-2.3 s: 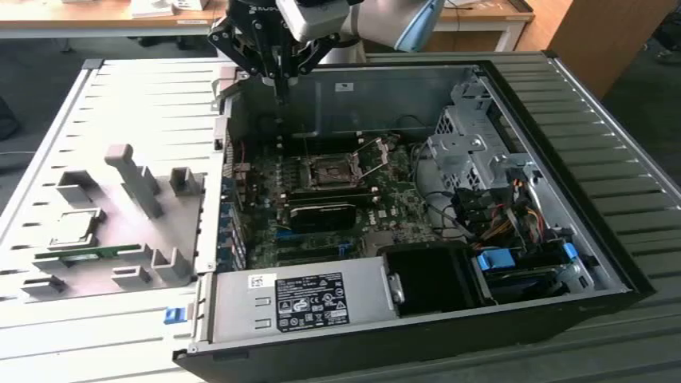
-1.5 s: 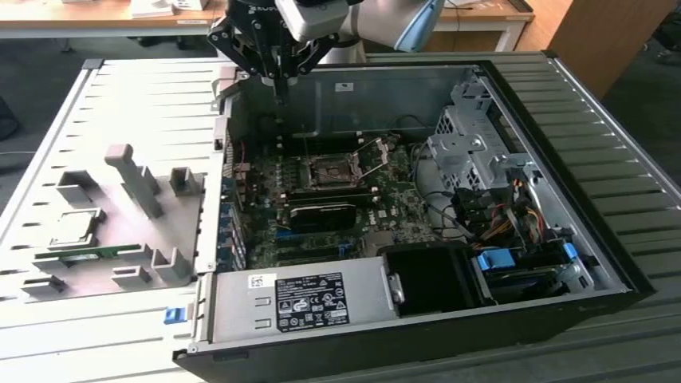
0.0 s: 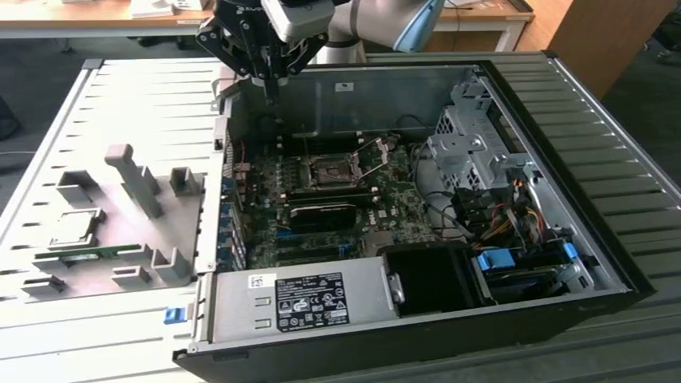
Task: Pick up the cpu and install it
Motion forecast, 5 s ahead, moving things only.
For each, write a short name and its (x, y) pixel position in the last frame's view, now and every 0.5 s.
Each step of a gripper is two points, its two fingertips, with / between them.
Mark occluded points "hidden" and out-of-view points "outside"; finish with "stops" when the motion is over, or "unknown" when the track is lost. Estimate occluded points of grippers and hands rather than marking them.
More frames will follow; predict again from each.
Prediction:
gripper: (277, 111)/(276, 111) (274, 111)/(274, 111) (272, 112)/(271, 112) (270, 112)/(270, 112) (269, 112)/(268, 112) (268, 112)/(268, 112) (266, 113)/(266, 113) (265, 113)/(264, 113) stops

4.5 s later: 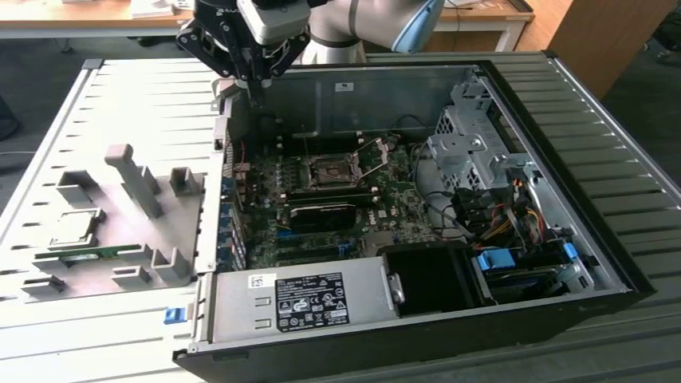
gripper: (262, 113)/(261, 113) (261, 114)/(260, 114) (260, 114)/(259, 114) (259, 114)/(258, 114) (257, 114)/(257, 114) (256, 114)/(255, 114) (254, 115)/(254, 115) (253, 115)/(252, 115) (250, 115)/(250, 115) stops

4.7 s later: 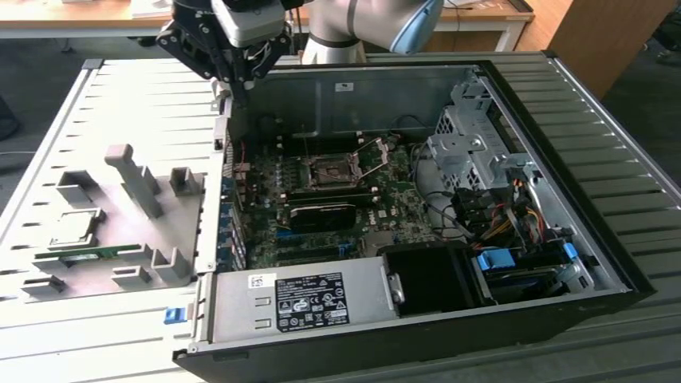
gripper: (246, 116)/(246, 116) (245, 116)/(244, 116) (243, 116)/(243, 116) (242, 116)/(241, 116) (240, 117)/(240, 117) (238, 117)/(238, 117) (236, 117)/(236, 117) (235, 118)/(234, 118) stops

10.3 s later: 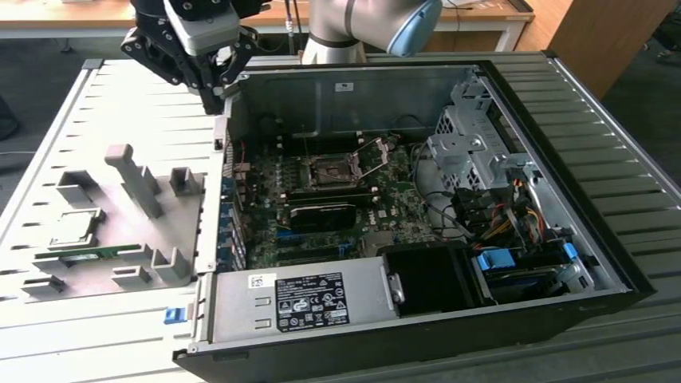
gripper: (218, 122)/(217, 122) (216, 122)/(216, 122) (215, 123)/(215, 123) (214, 123)/(213, 123) (213, 123)/(212, 123) (212, 124)/(211, 124) (210, 124)/(210, 124) (208, 124)/(208, 124) stops

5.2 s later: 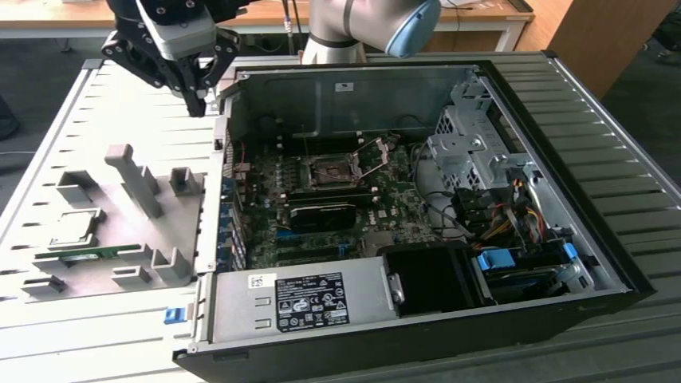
gripper: (203, 125)/(202, 125) (201, 125)/(201, 125) (200, 126)/(199, 126) (198, 126)/(198, 126) (197, 126)/(196, 126) (195, 127)/(194, 127) (193, 127)/(193, 127) (192, 127)/(191, 127) stops

